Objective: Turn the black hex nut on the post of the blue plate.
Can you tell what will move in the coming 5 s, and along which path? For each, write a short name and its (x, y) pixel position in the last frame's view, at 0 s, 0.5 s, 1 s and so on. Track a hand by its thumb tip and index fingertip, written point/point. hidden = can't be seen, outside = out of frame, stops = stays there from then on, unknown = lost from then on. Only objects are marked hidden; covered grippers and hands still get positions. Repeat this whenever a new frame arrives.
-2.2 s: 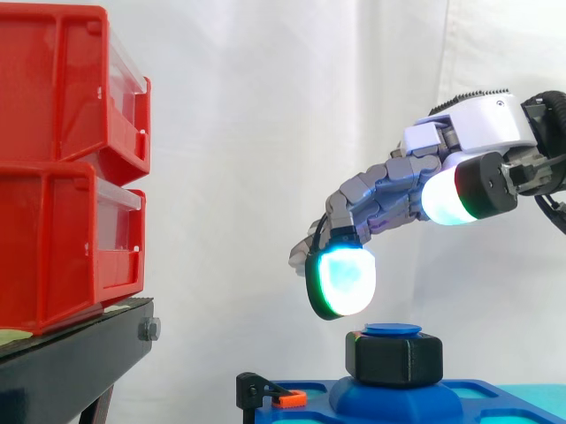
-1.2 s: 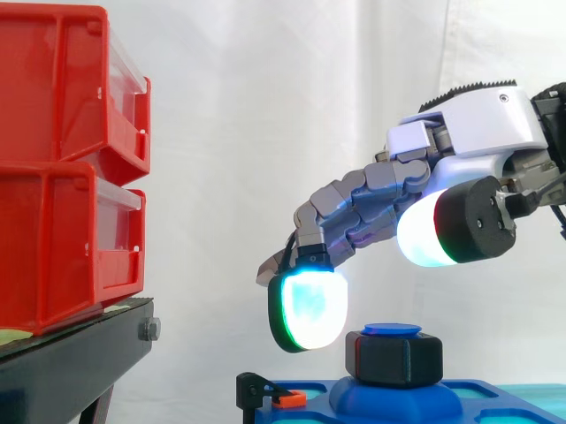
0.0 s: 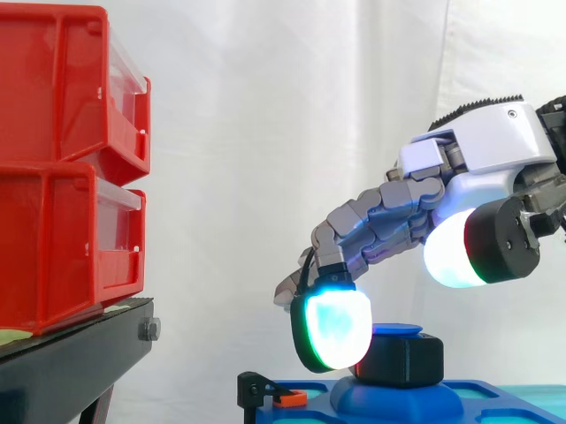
five-fingered robot hand: (446, 260)/(341, 360) (451, 254)/(339, 350) (456, 250)/(340, 339) (462, 251)/(348, 322) (456, 250)/(336, 292) (445, 288)/(316, 304) (433, 335)/(295, 327) (428, 367)/(286, 344) (435, 377)/(295, 353) (443, 387)/(305, 361) (447, 396)/(317, 370)

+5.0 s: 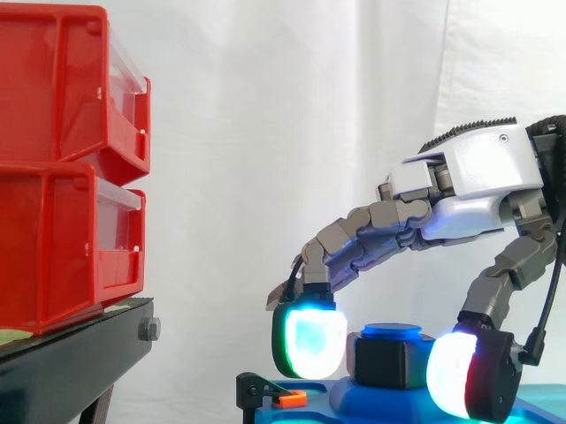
five-fingered robot hand: (447, 396)/(317, 370) (451, 398)/(320, 374) (451, 398)/(320, 374) (431, 359)/(304, 343) (437, 303)/(307, 308) (488, 212)/(346, 254) (549, 119)/(413, 175) (557, 147)/(470, 190) (564, 175)/(527, 206) (564, 178)/(536, 206) (564, 178)/(536, 206)

